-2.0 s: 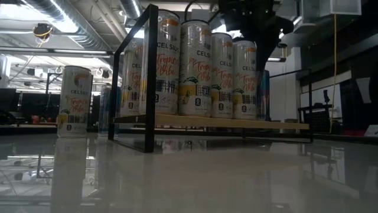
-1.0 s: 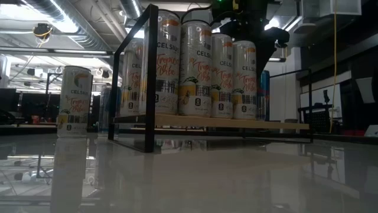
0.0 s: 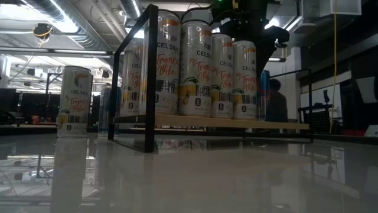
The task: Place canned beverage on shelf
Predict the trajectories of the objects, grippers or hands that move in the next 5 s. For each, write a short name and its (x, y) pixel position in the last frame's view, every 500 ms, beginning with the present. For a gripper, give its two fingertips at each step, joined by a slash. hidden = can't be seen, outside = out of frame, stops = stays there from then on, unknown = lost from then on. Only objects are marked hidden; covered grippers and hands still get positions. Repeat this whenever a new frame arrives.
robot's left gripper: outside outside outside outside outside outside outside (129, 33)/(148, 27) (113, 48)/(134, 46) (98, 82)/(121, 84) (97, 94)/(122, 95)
robot's right gripper: (253, 78)/(241, 80) (253, 78)/(241, 80) (254, 77)/(240, 80) (254, 77)/(239, 79) (254, 77)/(240, 80) (259, 64)/(246, 67) (271, 32)/(259, 37) (290, 2)/(280, 13) (299, 8)/(289, 20) (300, 44)/(290, 53) (293, 44)/(284, 53)

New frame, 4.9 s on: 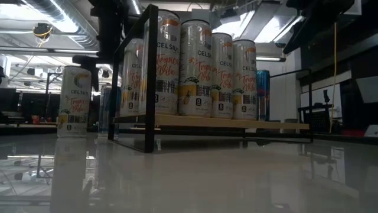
blue and silver Red Bull can: (109, 111) (109, 111) (109, 111) (111, 111) (112, 110) (126, 92) hidden hidden hidden (247, 0) (232, 25)
robot's left gripper: (99, 92)/(124, 92) (102, 99)/(126, 99) (102, 102)/(127, 103) (105, 106)/(122, 107) (107, 105)/(121, 106) (120, 91)/(133, 90) (146, 50)/(157, 46) (170, 6)/outside outside outside (211, 13)/outside
robot's right gripper: (293, 44)/(284, 53) (293, 44)/(284, 53) (293, 44)/(284, 53) (293, 44)/(284, 53) (293, 44)/(284, 53) (293, 44)/(284, 53) (293, 44)/(284, 53) (293, 44)/(284, 53) (293, 44)/(284, 53) (293, 43)/(285, 53) (290, 35)/(281, 48)

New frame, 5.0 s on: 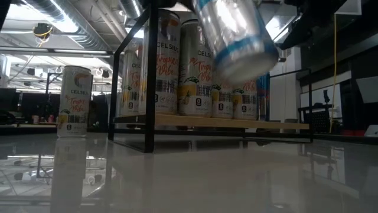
blue and silver Red Bull can: (232, 25) (220, 36) (196, 33) (181, 47) (166, 61) (155, 72) (158, 74) stops
robot's left gripper: (211, 13)/outside (205, 35)/(232, 6) (182, 26)/outside (150, 56)/(178, 32) (149, 62)/(184, 35) (152, 62)/(190, 34) (162, 57)/(199, 30) (174, 19)/outside outside outside (57, 100)/(72, 81)
robot's right gripper: (290, 35)/(281, 48) (290, 35)/(281, 48) (290, 36)/(282, 49) (290, 36)/(282, 49) (291, 36)/(282, 49) (291, 36)/(282, 49) (291, 36)/(282, 49) (291, 36)/(282, 49) (290, 36)/(282, 49) (292, 16)/(280, 34) outside/(284, 8)

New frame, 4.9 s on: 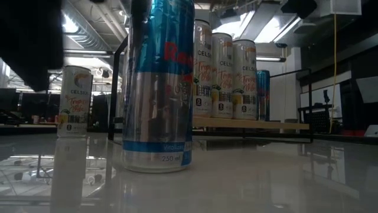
blue and silver Red Bull can: (159, 75) (164, 76) (198, 82) (204, 83) (204, 83) (204, 83) (204, 83) (204, 83) (204, 83) (212, 84) (213, 85)
robot's left gripper: (40, 87)/(49, 65) (100, 111)/(125, 92) (145, 100)/(175, 78) (141, 97)/(170, 74) (129, 96)/(157, 70) (127, 96)/(155, 71) (134, 93)/(161, 70) (135, 93)/(162, 69) (144, 90)/(171, 68) (153, 85)/(182, 62) (154, 85)/(182, 62)
robot's right gripper: outside/(283, 10) outside/(282, 21) (290, 23)/(270, 44) (276, 16)/(258, 42) (303, 1)/(269, 41) outside/(263, 11) outside/(244, 8) (229, 7)/(235, 49) (219, 18)/(230, 54) (200, 16)/(213, 55) (189, 20)/(204, 58)

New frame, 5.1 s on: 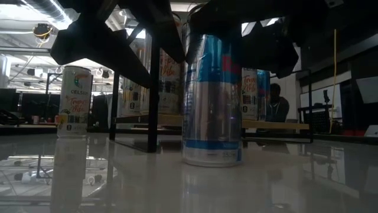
blue and silver Red Bull can: (213, 85) (218, 86) (272, 43) (284, 49) (296, 56) (308, 63) (301, 76) (292, 80) (282, 87) (275, 90) (273, 90)
robot's right gripper: (189, 21)/(204, 57) (197, 29)/(208, 53) (249, 1)/(253, 22) outside/(295, 8) (304, 39)/(309, 49) (300, 42)/(307, 51) (290, 57)/(299, 63) (279, 56)/(286, 62) (269, 64)/(276, 69) (263, 67)/(269, 74) (263, 68)/(268, 75)

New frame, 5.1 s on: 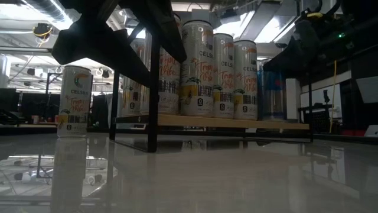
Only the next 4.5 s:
blue and silver Red Bull can: (273, 90) (274, 90) (278, 92) (283, 93) (288, 94) stops
robot's right gripper: (263, 68)/(268, 75) (264, 70)/(270, 76) (269, 72)/(275, 77) (281, 75)/(287, 79) (277, 79)/(283, 84) (275, 75)/(281, 80) (274, 76)/(281, 81) (274, 76)/(281, 81) (273, 76)/(282, 81) (271, 71)/(281, 78)

